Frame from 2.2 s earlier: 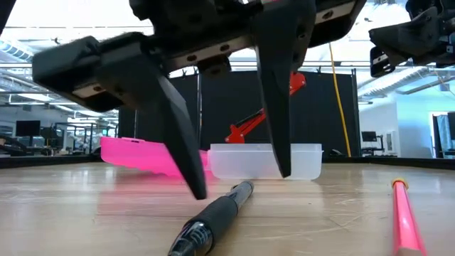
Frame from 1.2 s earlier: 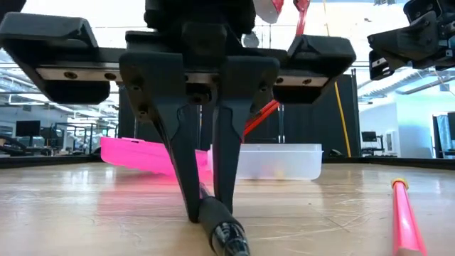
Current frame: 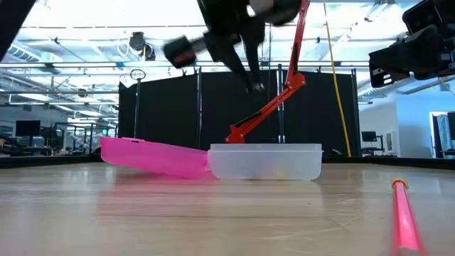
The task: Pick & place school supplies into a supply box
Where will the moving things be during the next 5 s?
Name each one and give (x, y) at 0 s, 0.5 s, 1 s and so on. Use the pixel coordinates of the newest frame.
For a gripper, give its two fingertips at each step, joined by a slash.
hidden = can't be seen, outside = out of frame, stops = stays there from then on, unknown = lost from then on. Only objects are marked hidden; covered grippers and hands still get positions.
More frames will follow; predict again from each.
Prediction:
black pen: (255, 87) (253, 137) hidden hidden hidden hidden hidden hidden hidden hidden hidden
robot's left gripper: (257, 91)/(255, 92) (255, 138)/(255, 138) (252, 81)/(252, 81) outside (113, 2)/(113, 2) (97, 29)/(97, 29) (95, 34)/(95, 34) (102, 39)/(101, 38) (103, 39)/(100, 37) (102, 34)/(100, 33) (100, 18)/(98, 17)
robot's right gripper: (371, 57)/(371, 57) (371, 57)/(371, 57) (373, 64)/(373, 64) (370, 48)/(370, 48) (369, 39)/(369, 39) (350, 64)/(350, 64) (348, 72)/(348, 72) (343, 46)/(343, 46) outside outside outside

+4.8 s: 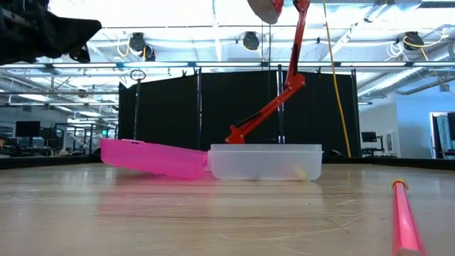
robot's left gripper: (100, 25)/(100, 25) (101, 20)/(97, 18) (101, 21)/(97, 18) (101, 21)/(97, 18) (100, 19)/(97, 17) (101, 20)/(97, 17) (101, 20)/(98, 19) (100, 17)/(97, 16) (100, 18)/(97, 15) (102, 28)/(98, 26) (101, 25)/(98, 23)
robot's right gripper: outside outside outside outside outside outside (436, 114)/(436, 114) outside outside outside outside

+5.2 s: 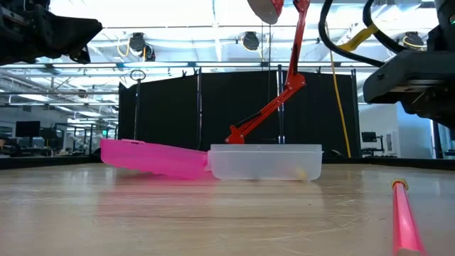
pale white pencil: hidden hidden hidden hidden (278, 113) (272, 135) hidden hidden hidden hidden hidden
translucent box with pink lid: (212, 160) (212, 160) (212, 160) (212, 160) (212, 160) (212, 160) (212, 160) (215, 160) (218, 161) (221, 161) (222, 161)
robot's left gripper: (101, 25)/(98, 23) (101, 26)/(98, 24) (102, 27)/(98, 25) (102, 32)/(99, 29) (103, 38)/(99, 36) (103, 39)/(100, 37) (103, 41)/(100, 39) (103, 42)/(100, 40) stops
robot's right gripper: outside outside (419, 132)/(422, 133) (297, 85)/(298, 86) (269, 99)/(271, 100) (266, 115)/(267, 116) (269, 132)/(271, 133) (271, 147)/(276, 149) (266, 130)/(280, 136) (289, 136)/(299, 139) (258, 79)/(263, 83)

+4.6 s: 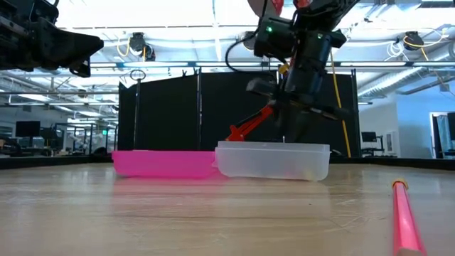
robot's left gripper: (103, 43)/(100, 41) (103, 46)/(100, 43) (104, 52)/(100, 51) (112, 65)/(111, 63) (113, 64)/(111, 62) (118, 81)/(117, 80) (157, 36)/(157, 36) outside (392, 42)/(396, 39) (406, 92)/(433, 77) (394, 13)/outside
robot's right gripper: (280, 134)/(290, 137) (261, 51)/(264, 55) outside outside (362, 22)/(362, 22) (379, 16)/(379, 16) (379, 21)/(379, 21) outside outside outside outside

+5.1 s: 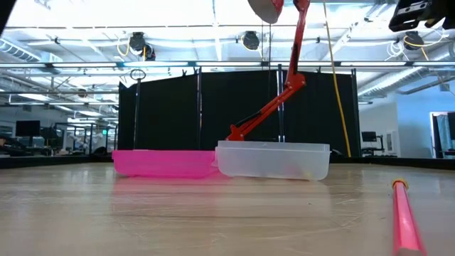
robot's left gripper: outside outside outside outside (128, 31)/(128, 31) (103, 17)/(103, 17) (107, 30)/(105, 29) (113, 40)/(111, 37) (114, 46)/(111, 44) (114, 46)/(111, 44) (114, 51)/(112, 49)
robot's right gripper: outside outside outside (395, 58)/(395, 58) (394, 59)/(394, 59) (392, 44)/(392, 44) (375, 64)/(375, 64) (396, 85)/(396, 85) (395, 83)/(368, 87) (408, 109)/(369, 111) (408, 184)/(367, 177)

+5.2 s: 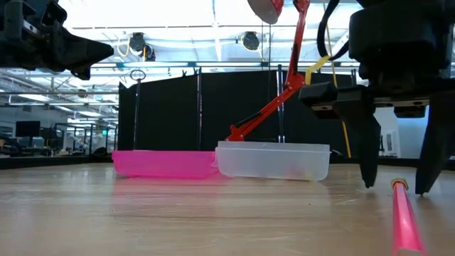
pink pencil: (405, 220) (325, 211) (318, 110) (272, 49) (275, 86) (283, 134) (268, 139) hidden hidden hidden hidden
robot's left gripper: (114, 51)/(112, 49) (114, 51)/(112, 49) (114, 51)/(112, 49) (114, 51)/(112, 49) (114, 61)/(111, 59) (112, 75)/(110, 73) (111, 80)/(109, 78) (111, 80)/(109, 78) (111, 80)/(109, 78) (113, 81)/(111, 79) (118, 56)/(117, 56)
robot's right gripper: (412, 185)/(371, 178) (401, 203)/(397, 202) (371, 125)/(369, 125) (310, 54)/(309, 54) (284, 76)/(284, 75) (278, 117)/(277, 117) (271, 143)/(270, 143) (269, 146)/(268, 146) (272, 148)/(260, 145) (261, 93)/(254, 94) (293, 33)/(293, 33)

